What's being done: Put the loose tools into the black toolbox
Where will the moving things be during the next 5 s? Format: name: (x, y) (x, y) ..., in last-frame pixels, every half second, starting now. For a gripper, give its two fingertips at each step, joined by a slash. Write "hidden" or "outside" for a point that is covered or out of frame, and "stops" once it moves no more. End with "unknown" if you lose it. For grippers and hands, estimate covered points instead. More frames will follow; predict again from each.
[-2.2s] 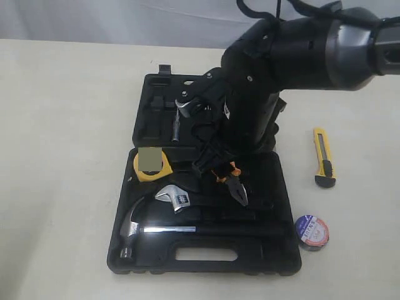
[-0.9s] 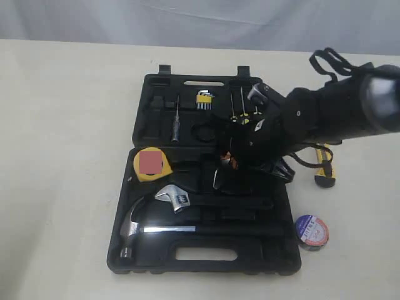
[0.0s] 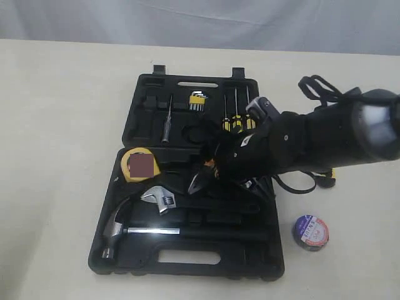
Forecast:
orange and black pliers: (217, 161) (215, 169) (215, 169) (216, 170) (216, 170) (216, 170) (216, 170) (215, 171) (208, 165) (206, 157) (210, 159)
robot's right gripper: (204, 157)/(223, 178) (196, 156)/(231, 181) (189, 140)/(236, 136) (239, 158)/(259, 110) (238, 157)/(242, 122) (235, 170)/(241, 119) (236, 175)/(238, 125) (225, 181)/(223, 131) (218, 162)/(220, 153) (230, 157)/(234, 149) (197, 119)/(203, 113)

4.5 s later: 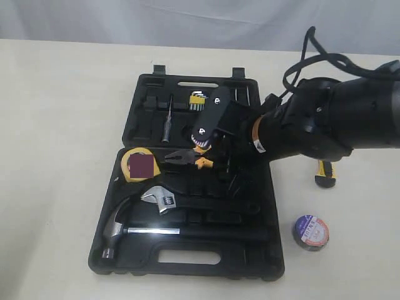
black toolbox: (189, 179) (192, 183) (196, 186) (197, 187) (197, 187) (197, 187) (200, 189) (202, 189) (205, 190) (209, 191) (209, 191)
orange and black pliers: (206, 157) (210, 159) (214, 162) (215, 163) (217, 163) (219, 163) (228, 167) (235, 172) (237, 177) (239, 182) (238, 184)
robot's right gripper: (230, 157)/(234, 149) (197, 119)/(203, 113) (208, 145)/(213, 139) (217, 130)/(223, 124) (190, 169)/(205, 137) (183, 173)/(190, 153) (199, 158)/(206, 139) (207, 176)/(214, 156) (207, 188)/(212, 169) (208, 194)/(213, 175) (205, 196)/(216, 162)

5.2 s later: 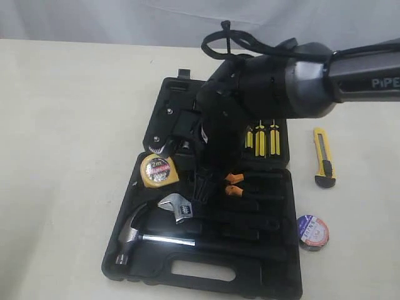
yellow utility knife: (324, 158) (324, 158) (324, 158) (324, 158) (324, 158) (324, 158) (324, 158) (327, 160) (330, 159) (326, 153) (289, 120)
robot's right gripper: (206, 186)/(219, 152) (239, 148)/(240, 148) (236, 185)/(236, 185) (263, 112)/(264, 112) (324, 106)/(344, 105) (304, 118)/(329, 117) (293, 131)/(327, 132) (330, 150)/(358, 154) (323, 155)/(346, 160) (322, 153)/(338, 155) (282, 91)/(297, 95)

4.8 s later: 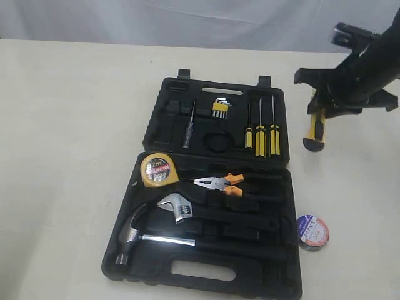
yellow utility knife: (317, 122) (247, 118) (177, 115) (167, 121) (167, 123) (164, 122) (157, 119) (162, 121) (162, 122) (165, 121) (166, 121)
robot's right gripper: (309, 110)/(325, 114) (212, 73)/(228, 77) (159, 99)/(175, 102) (157, 115)/(181, 120) (171, 98)/(172, 98) (168, 135)/(168, 135) (159, 114)/(159, 114) (159, 115)/(159, 115) (146, 130)/(146, 130) (161, 136)/(161, 136) (183, 100)/(183, 100)

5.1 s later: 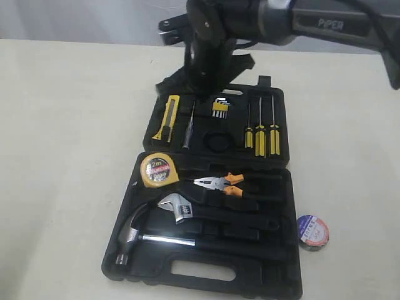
black toolbox: (209, 191) (209, 191) (209, 191) (209, 191) (205, 191) (201, 191) stops
orange and black pliers: (237, 186) (237, 186) (237, 186) (237, 186) (233, 186) (230, 187) stops
roll of electrical tape: (311, 232) (311, 232) (311, 232) (312, 237) (316, 246) (321, 253) (326, 257) (330, 264) stops
robot's right gripper: (206, 100)/(206, 100) (285, 135)/(285, 135) (325, 199)/(325, 199) (302, 217)/(333, 216) (299, 230)/(333, 230) (291, 242)/(326, 235) (305, 259)/(341, 251) (311, 267)/(348, 258) (321, 290)/(356, 281) (315, 292)/(362, 278) (315, 283)/(353, 274)

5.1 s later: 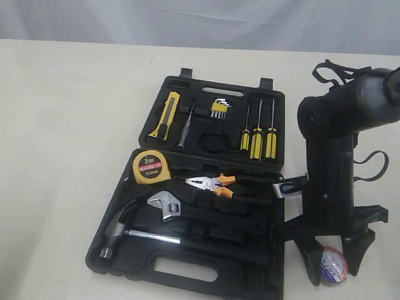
roll of electrical tape: (330, 265) (324, 244) (292, 148) (219, 122) (214, 136) (214, 138) stops
robot's right gripper: (316, 282)/(352, 273) (313, 263)/(347, 252) (276, 158)/(308, 151) (203, 128)/(231, 122) (199, 145)/(225, 140) (197, 138)/(226, 135) (216, 141)/(216, 141) (211, 113)/(211, 113) (211, 133)/(211, 133) (204, 126)/(205, 126) (162, 138)/(162, 138)

